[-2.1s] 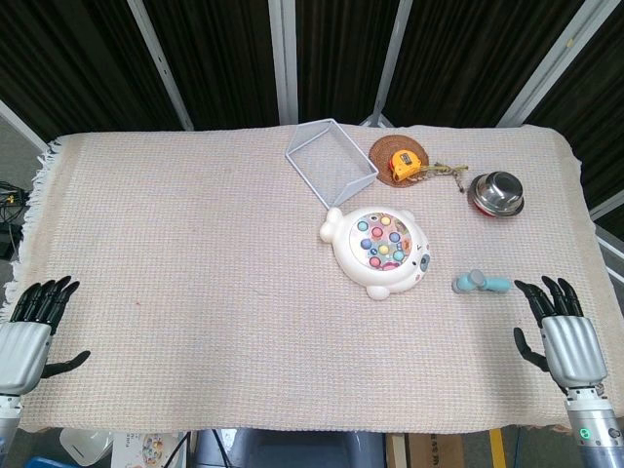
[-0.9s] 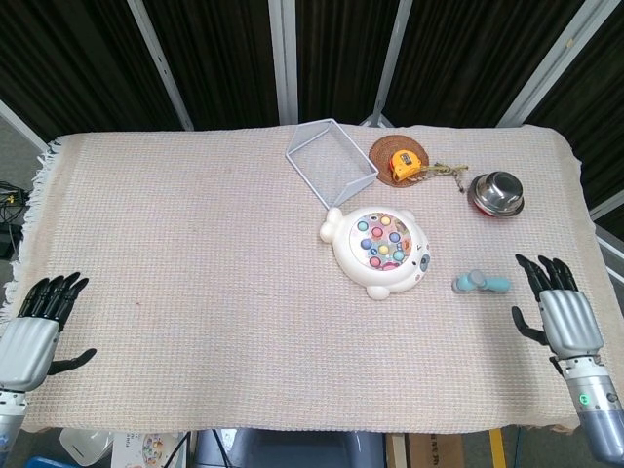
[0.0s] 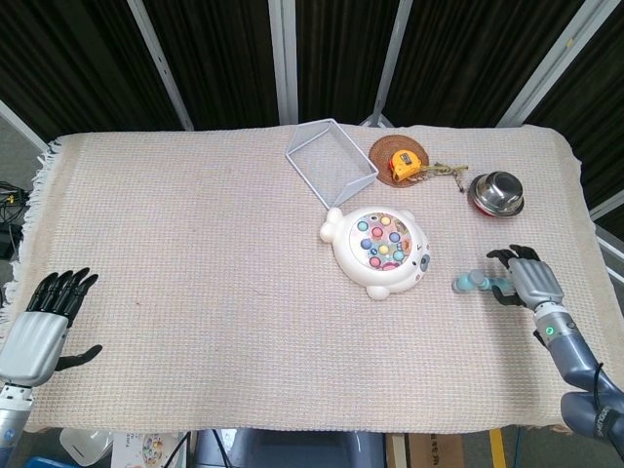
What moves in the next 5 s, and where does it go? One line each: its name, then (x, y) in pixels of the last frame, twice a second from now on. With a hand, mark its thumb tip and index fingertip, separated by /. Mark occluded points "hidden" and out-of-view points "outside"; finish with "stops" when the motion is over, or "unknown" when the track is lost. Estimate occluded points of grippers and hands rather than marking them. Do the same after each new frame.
light blue toy hammer: (480, 283) (480, 283) (480, 283) (480, 283) (479, 283) (478, 282) (476, 280) (471, 278) (436, 266) (407, 251) (412, 248)
right robot hand: (494, 287)/(487, 255) (488, 291)/(482, 264) (483, 291)/(477, 269) (480, 290)/(475, 270) (476, 288)/(473, 270) (475, 286)/(473, 269) (473, 285)/(472, 267) (467, 283)/(467, 264) (436, 273)/(431, 254) (407, 258)/(399, 236) (414, 254)/(407, 233)

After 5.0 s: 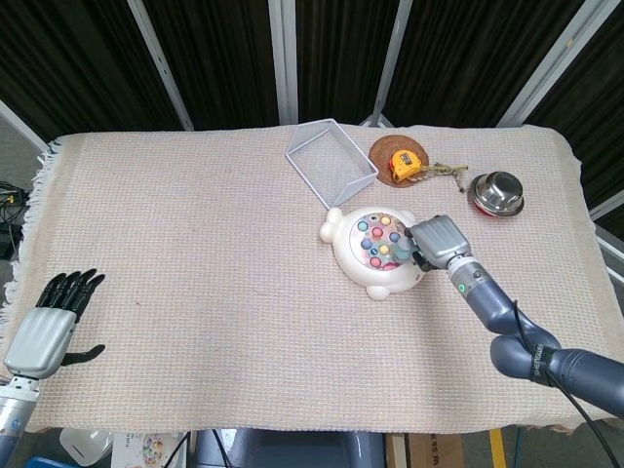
light blue toy hammer: (412, 248) (409, 247) (397, 244) (399, 243) (415, 247) (443, 259) (464, 271) (470, 275) (472, 282) stops
right robot hand: (414, 254)/(407, 233) (411, 253)/(404, 232) (399, 251)/(390, 229) (400, 248)/(392, 228) (416, 253)/(408, 232) (443, 266)/(438, 245) (462, 277)/(459, 257) (468, 281)/(465, 262) (471, 290)/(467, 269) stops

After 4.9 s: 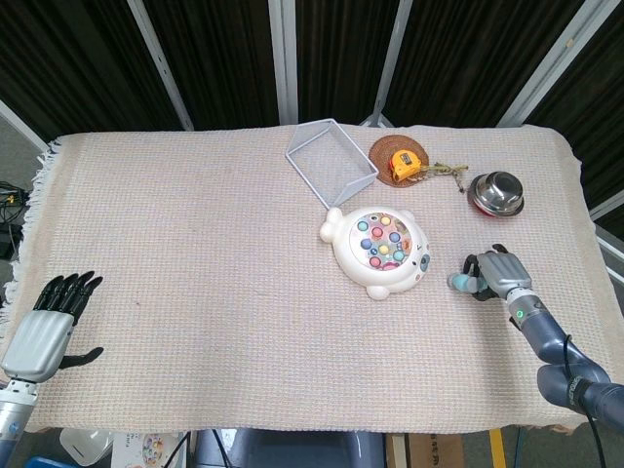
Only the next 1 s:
right robot hand: (473, 292)/(465, 271) (470, 284)/(463, 265) (469, 297)/(459, 244)

